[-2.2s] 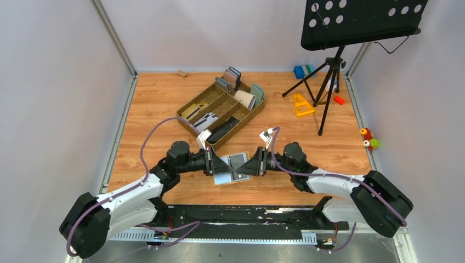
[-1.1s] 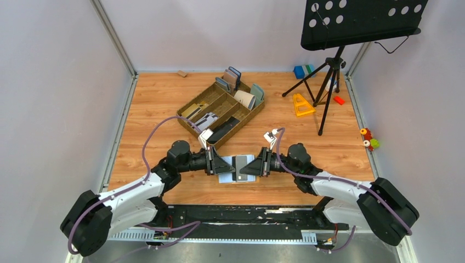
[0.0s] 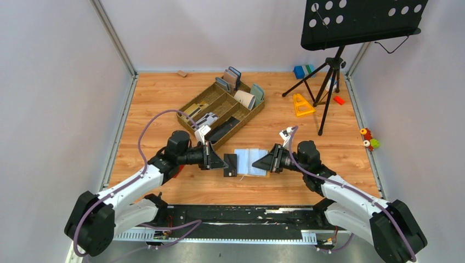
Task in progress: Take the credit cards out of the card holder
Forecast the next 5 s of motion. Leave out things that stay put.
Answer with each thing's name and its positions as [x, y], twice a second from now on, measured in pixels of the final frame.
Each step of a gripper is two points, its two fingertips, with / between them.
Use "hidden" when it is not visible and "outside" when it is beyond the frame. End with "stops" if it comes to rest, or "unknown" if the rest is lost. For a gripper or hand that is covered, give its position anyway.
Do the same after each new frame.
yellow card holder with clear sleeves: [251, 163] [251, 172] stops
black credit card: [230, 165] [216, 139] hidden hidden hidden [229, 125] stops
robot's left gripper: [228, 166]/[228, 166] [217, 140]/[217, 140] [211, 125]/[211, 125] [212, 126]/[215, 128] [214, 128]/[220, 134] [213, 147]/[222, 152] [206, 164]/[223, 170] [222, 164]/[233, 171] [230, 155]/[236, 158] [229, 161]/[231, 165] [230, 165]/[230, 169]
robot's right gripper: [252, 164]/[253, 164] [255, 167]/[259, 168] [257, 167]/[266, 168] [258, 170]/[271, 173] [256, 172]/[269, 175] [249, 172]/[265, 173] [259, 175]/[260, 175] [254, 165]/[255, 164] [251, 157]/[252, 157] [250, 160]/[251, 160] [253, 164]/[253, 163]

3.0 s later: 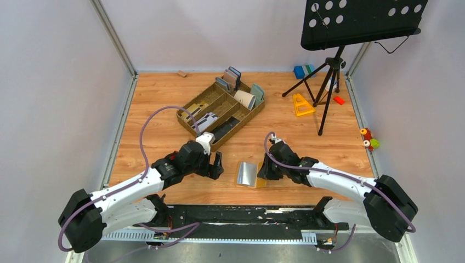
robot's left gripper: [206, 164]/[223, 170] [221, 164]/[233, 172] [230, 155]/[236, 158] [229, 161]/[231, 165] [230, 165]/[230, 169] [233, 171]/[233, 175] [234, 172]/[234, 173] [232, 175]/[232, 175] [236, 176]/[237, 176] stops
robot's right gripper: [259, 175]/[260, 175] [254, 165]/[255, 165] [251, 157]/[252, 157] [250, 160]/[251, 160] [253, 164]/[253, 163] [253, 166]/[253, 166] [254, 170]/[255, 169] [244, 174]/[253, 169] [237, 172]/[251, 170] [250, 167]/[252, 167] [249, 171]/[250, 171]

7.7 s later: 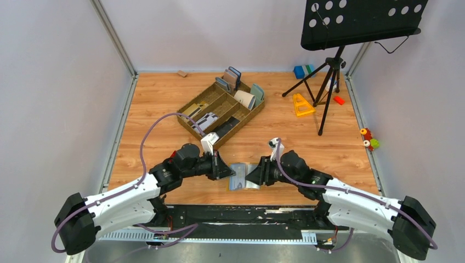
yellow card holder with clear sleeves: [245, 177] [249, 177] [250, 177] [249, 177] [248, 177] [247, 177] [247, 179] [247, 181] [247, 184] [247, 186] [246, 188]

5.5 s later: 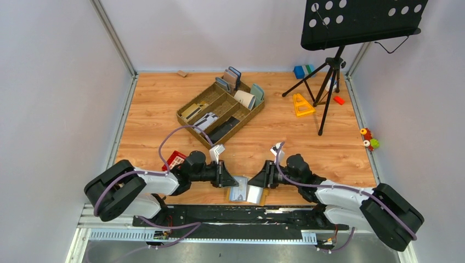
yellow card holder with clear sleeves: [246, 191] [246, 189] [247, 188] [248, 187] [248, 185] [249, 184] [250, 183] [251, 182] [252, 180] stops
robot's right gripper: [248, 182]/[251, 182] [246, 190]/[250, 190] [244, 191]/[248, 191] [243, 191]/[246, 191] [242, 190]/[245, 191] [241, 187]/[246, 187] [242, 184]/[247, 184] [248, 179]/[252, 177] [251, 166]/[254, 163] [254, 153]/[253, 147] [249, 148]/[251, 143]

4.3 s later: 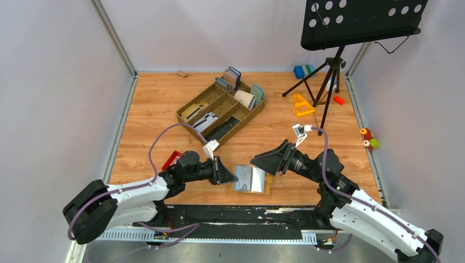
robot's right gripper: [251, 160]/[254, 156] [251, 145]/[250, 141] [258, 167]/[262, 159] [249, 180]/[254, 177] [247, 182]/[251, 181] [246, 182]/[249, 182] [246, 184]/[248, 184] [245, 185]/[247, 185] [247, 186]/[249, 186] [246, 179]/[249, 177] [250, 176]/[252, 176]

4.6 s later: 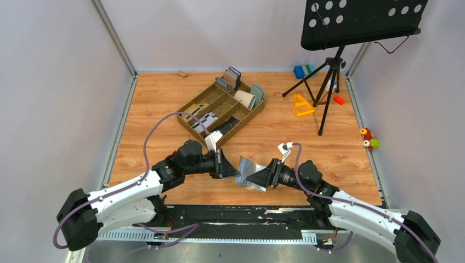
yellow card holder with clear sleeves: [252, 174] [255, 173] [258, 170] stops
robot's right gripper: [247, 178]/[250, 177] [250, 176]/[252, 177] [255, 175]/[255, 174] [259, 171]/[259, 171] [258, 171]/[258, 171] [258, 171]/[256, 170] [257, 170]/[257, 170] [258, 171]/[257, 170] [254, 172]/[254, 172] stops

